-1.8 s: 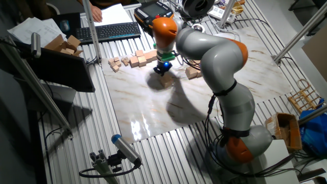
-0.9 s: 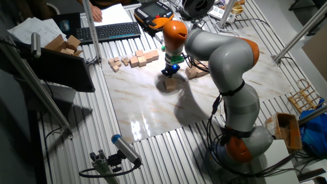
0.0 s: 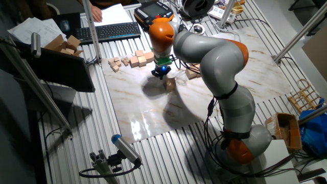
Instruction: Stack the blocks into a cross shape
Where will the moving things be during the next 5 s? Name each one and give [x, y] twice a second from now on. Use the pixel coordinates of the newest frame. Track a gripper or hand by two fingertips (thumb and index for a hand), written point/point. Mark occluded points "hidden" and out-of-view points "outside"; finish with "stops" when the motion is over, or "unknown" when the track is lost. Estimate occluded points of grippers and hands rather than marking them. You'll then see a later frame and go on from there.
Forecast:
wooden cube block: [171, 84] [173, 84] [174, 84] [175, 84] [175, 84] [175, 84] [175, 85] [178, 85] stops
gripper: [161, 78]/[161, 78] [166, 79]/[166, 79] [169, 79]/[169, 79] [169, 79]/[169, 79] [169, 79]/[169, 79] [169, 79]/[169, 79] [169, 80]/[169, 80] [174, 79]/[174, 79] [179, 79]/[179, 79] [176, 78]/[176, 78] [171, 80]/[171, 80]

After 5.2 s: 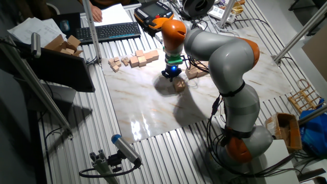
wooden cube block: [179, 85] [179, 85] [179, 85] [179, 85] [179, 85] [179, 85] [180, 85] [182, 84] [185, 83] [188, 83] [188, 83]
gripper: [171, 80]/[171, 80] [171, 81]/[171, 81] [171, 81]/[171, 81] [171, 81]/[171, 81] [171, 83]/[171, 83] [172, 85]/[172, 85] [173, 84]/[173, 84] [176, 82]/[176, 82] [180, 80]/[180, 80] [182, 79]/[182, 79] [183, 78]/[183, 78]

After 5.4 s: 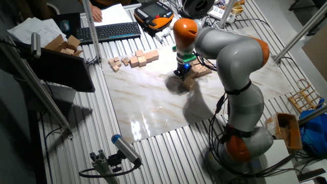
wooden cube block: [189, 83] [189, 83] [189, 83] [189, 83] [189, 83] [189, 83] [191, 83] [194, 82] [198, 81] stops
gripper: [181, 78]/[181, 78] [180, 78]/[180, 78] [180, 78]/[180, 78] [180, 78]/[180, 78] [180, 79]/[180, 79] [180, 84]/[180, 84] [184, 83]/[184, 83] [188, 83]/[188, 83] [190, 81]/[190, 81] stops

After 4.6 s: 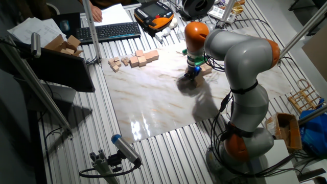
human hand: [102, 18]/[101, 21] [102, 18]/[101, 21] [102, 18]/[101, 21] [102, 18]/[101, 21] [102, 18]/[101, 21] [102, 18]/[101, 21] [102, 18]/[101, 21] [102, 18]/[101, 21] [102, 18]/[101, 21] [111, 19]/[110, 24] [123, 20]/[121, 27]
gripper: [191, 81]/[191, 81] [193, 82]/[193, 82] [197, 81]/[197, 81] [197, 79]/[197, 79] [198, 78]/[198, 78] [194, 77]/[194, 77] [195, 73]/[195, 73] [196, 69]/[196, 69] [200, 67]/[200, 67] stops

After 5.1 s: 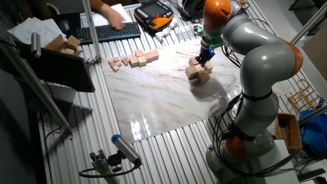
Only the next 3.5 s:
human hand: [125, 20]/[124, 27] [129, 21]/[129, 27] [128, 21]/[127, 27] [102, 20]/[100, 25] [77, 20]/[72, 23] [71, 22]/[67, 24] [70, 25]/[66, 28] [70, 25]/[66, 28]

